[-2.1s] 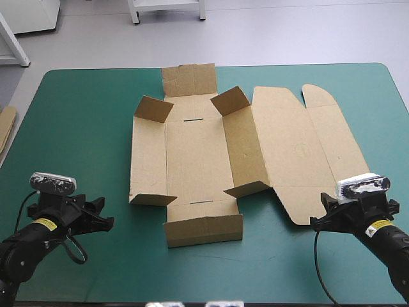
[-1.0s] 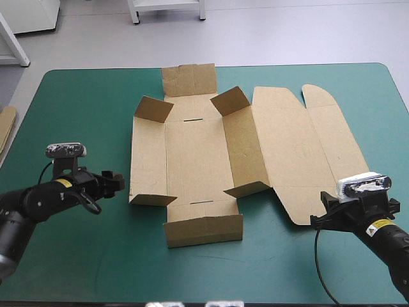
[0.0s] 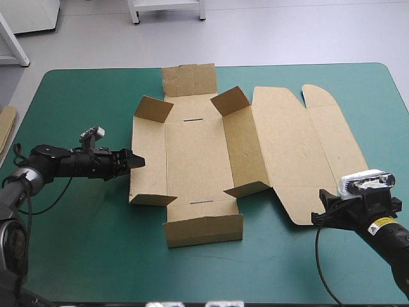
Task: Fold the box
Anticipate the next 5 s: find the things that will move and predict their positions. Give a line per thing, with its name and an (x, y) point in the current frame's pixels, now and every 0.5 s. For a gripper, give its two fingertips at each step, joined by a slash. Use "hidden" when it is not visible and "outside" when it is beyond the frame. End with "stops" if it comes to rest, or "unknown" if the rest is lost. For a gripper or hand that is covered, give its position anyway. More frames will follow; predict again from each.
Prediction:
brown cardboard box: (242, 156) (242, 156) (243, 156) (243, 160) (227, 191) (224, 194) (222, 197) (229, 203) stops
left gripper: (145, 162)/(135, 173) (152, 166)/(142, 175) (156, 166)/(153, 170) (155, 164)/(152, 167) (145, 139)/(142, 141) (167, 131)/(165, 131) (185, 128)/(185, 125) (189, 137)/(189, 133) stops
right gripper: (320, 190)/(350, 186) (321, 191)/(350, 187) (323, 191)/(352, 187) (323, 191)/(352, 187) (322, 191)/(351, 187) (320, 184)/(350, 181) (318, 174)/(347, 170) (314, 144)/(339, 139) (311, 99)/(332, 95) (297, 85)/(310, 82) (292, 106)/(300, 105)

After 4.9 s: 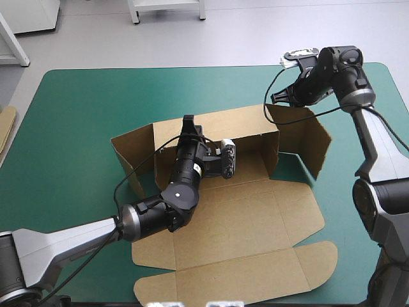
brown cardboard box: (228, 204) (226, 204) (225, 205) (224, 206) (224, 206) (224, 206) (223, 206) (230, 211) (237, 218) (236, 217) (241, 210)
left gripper: (190, 138)/(189, 134) (190, 138)/(189, 134) (190, 138)/(189, 134) (190, 138)/(189, 134) (190, 138)/(189, 134) (190, 138)/(189, 134) (190, 141)/(190, 132) (216, 161)/(217, 136) (199, 158)/(202, 134) (101, 119)/(107, 113) (52, 121)/(59, 121)
right gripper: (293, 105)/(300, 104) (290, 114)/(297, 112) (285, 129)/(290, 125) (277, 145)/(284, 139) (265, 149)/(274, 142) (260, 143)/(272, 136) (264, 137)/(273, 134) (263, 138)/(268, 136) (260, 141)/(265, 139) (260, 140)/(265, 138) (270, 131)/(275, 129)

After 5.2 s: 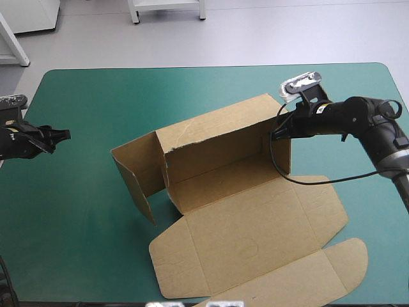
brown cardboard box: (243, 206) (256, 207) (255, 203) (250, 196) (248, 194) (248, 193) (250, 174) (249, 157) (250, 159) (259, 158) (260, 159)
left gripper: (45, 129)/(50, 129) (47, 133)/(52, 133) (49, 135)/(54, 135) (49, 135)/(54, 135) (49, 134)/(54, 134) (49, 134)/(54, 134) (59, 144)/(64, 145) (99, 147)/(102, 149) (143, 131)/(143, 135) (167, 118)/(167, 122) (187, 110)/(187, 114)
right gripper: (276, 125)/(281, 124) (284, 122)/(289, 120) (281, 116)/(286, 115) (281, 107)/(293, 105) (279, 115)/(294, 111) (276, 129)/(288, 126) (287, 113)/(292, 112) (295, 90)/(300, 88) (294, 88)/(298, 87) (298, 90)/(302, 89) (297, 93)/(302, 92)

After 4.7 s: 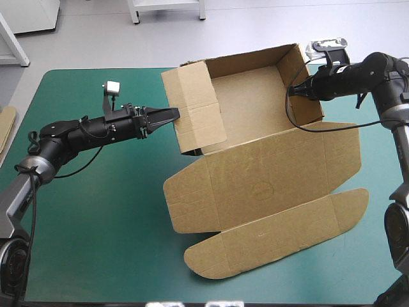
brown cardboard box: (263, 158) (257, 160) (243, 163) (243, 167) (238, 174) (233, 186) (230, 186) (230, 185) (234, 188) (244, 193) (281, 188)
left gripper: (179, 112)/(179, 116) (195, 109)/(195, 112) (191, 111)/(190, 115) (184, 117)/(187, 119) (179, 123)/(183, 124) (179, 132)/(183, 132) (176, 129)/(192, 133) (152, 127)/(168, 128) (135, 140)/(148, 141) (129, 169)/(139, 173) (126, 172)/(137, 176)
right gripper: (300, 91)/(304, 90) (295, 96)/(299, 95) (284, 101)/(288, 101) (283, 107)/(287, 107) (280, 117)/(285, 117) (278, 130)/(283, 129) (270, 130)/(288, 128) (273, 124)/(294, 121) (277, 124)/(294, 121) (278, 131)/(285, 129) outside

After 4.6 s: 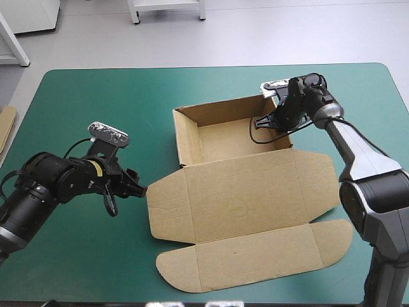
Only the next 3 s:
brown cardboard box: (245, 194) (286, 187) (328, 181) (355, 177) (359, 178) stops
left gripper: (128, 173)/(138, 177) (126, 171)/(136, 176) (124, 170)/(135, 175) (123, 169)/(133, 173) (108, 165)/(119, 168) (74, 171)/(93, 173) (46, 186)/(77, 192)
right gripper: (279, 132)/(284, 130) outside outside outside outside (343, 118)/(360, 117) (318, 153)/(336, 143)

